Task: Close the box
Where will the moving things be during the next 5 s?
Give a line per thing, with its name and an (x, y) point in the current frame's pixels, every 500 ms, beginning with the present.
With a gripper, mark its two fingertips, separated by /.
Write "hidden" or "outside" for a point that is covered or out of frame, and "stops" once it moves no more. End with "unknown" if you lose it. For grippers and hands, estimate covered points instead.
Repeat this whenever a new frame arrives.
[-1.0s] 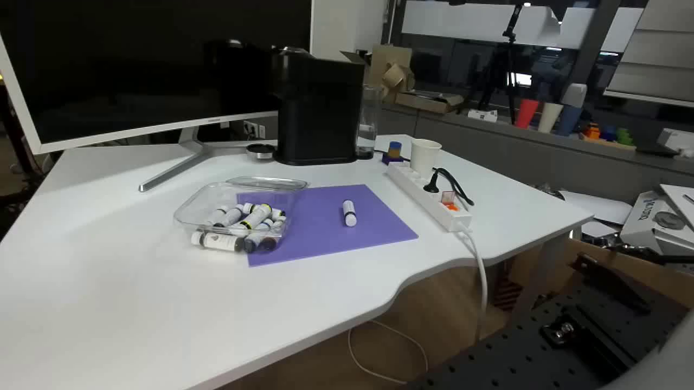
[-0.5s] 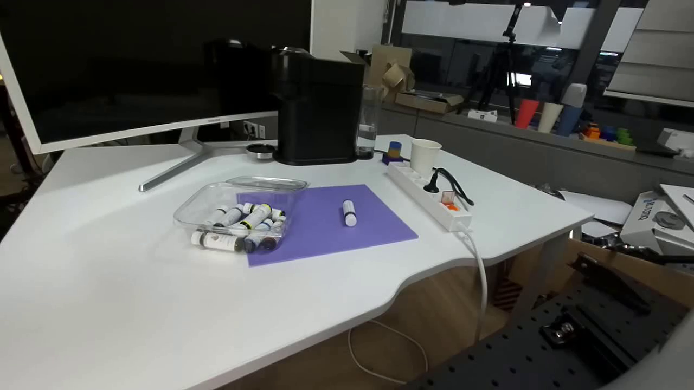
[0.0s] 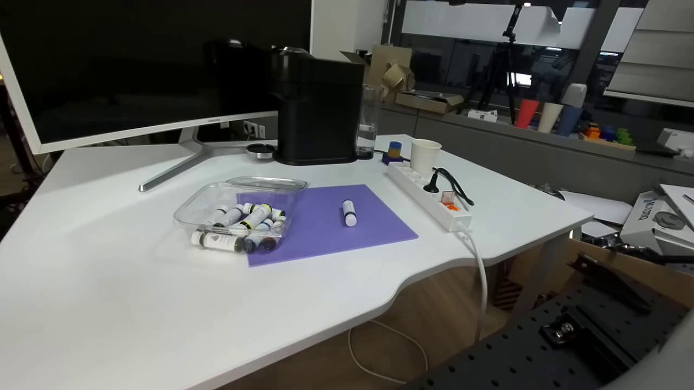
gripper: (453, 3)/outside (443, 14)/(389, 5) (429, 72)/(386, 60) (350, 86)/(314, 58) (322, 99)/(288, 68) (328, 133)/(296, 103) (320, 166)/(290, 136) (305, 177)/(277, 147) (302, 184)/(275, 155) (311, 188)/(283, 162) (309, 197)/(280, 172)

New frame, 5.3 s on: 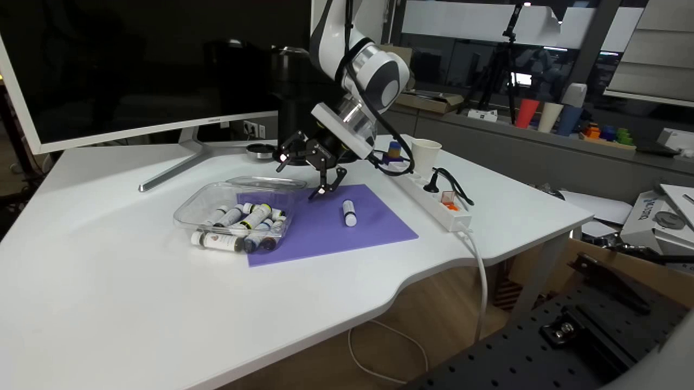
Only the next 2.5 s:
clear plastic box with hinged lid: (240, 213) (240, 211) (239, 206) (238, 196) (236, 188) (233, 190)
gripper: (309, 198)/(280, 174) (301, 190)/(274, 164) (292, 179)/(268, 151) (282, 164)/(259, 140) (266, 145)/(240, 123) (255, 150)/(231, 138)

